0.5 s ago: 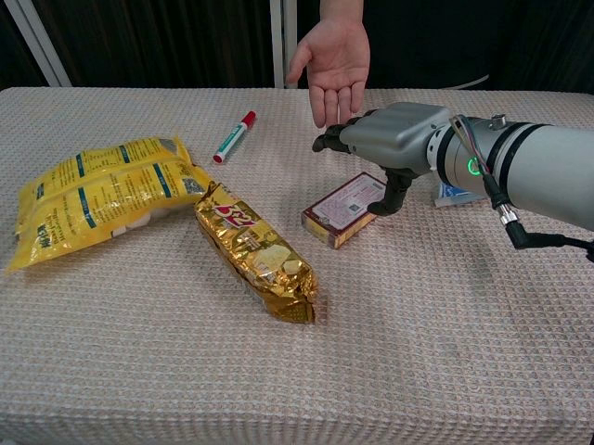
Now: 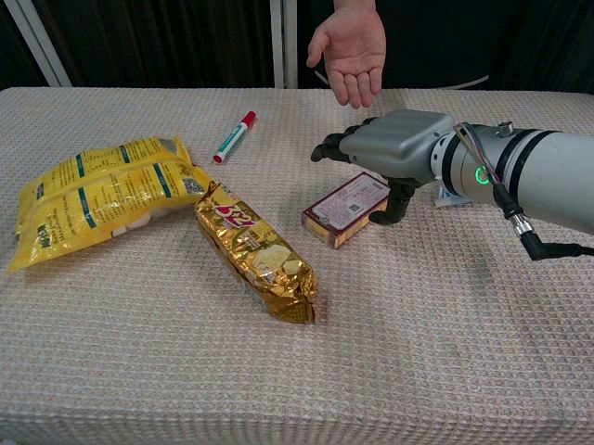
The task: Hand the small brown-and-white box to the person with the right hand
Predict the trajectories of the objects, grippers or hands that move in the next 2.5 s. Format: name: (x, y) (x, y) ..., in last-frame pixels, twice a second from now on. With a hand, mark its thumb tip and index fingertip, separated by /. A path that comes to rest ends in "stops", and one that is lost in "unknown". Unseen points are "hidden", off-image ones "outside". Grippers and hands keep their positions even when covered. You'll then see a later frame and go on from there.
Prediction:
small brown-and-white box: (347, 210) (347, 210) (338, 199) (351, 31) (356, 35) (350, 73)
five-fingered robot hand: (371, 218)/(313, 159) (360, 236)/(302, 185) (346, 222)/(308, 187) (354, 61)/(321, 4) (365, 61)/(338, 13) (363, 88)/(335, 7)
human hand: (310, 65)/(343, 103) (305, 68)/(339, 106) (307, 72)/(340, 108) (311, 78)/(344, 110) (310, 77)/(351, 107) (302, 74)/(354, 103)

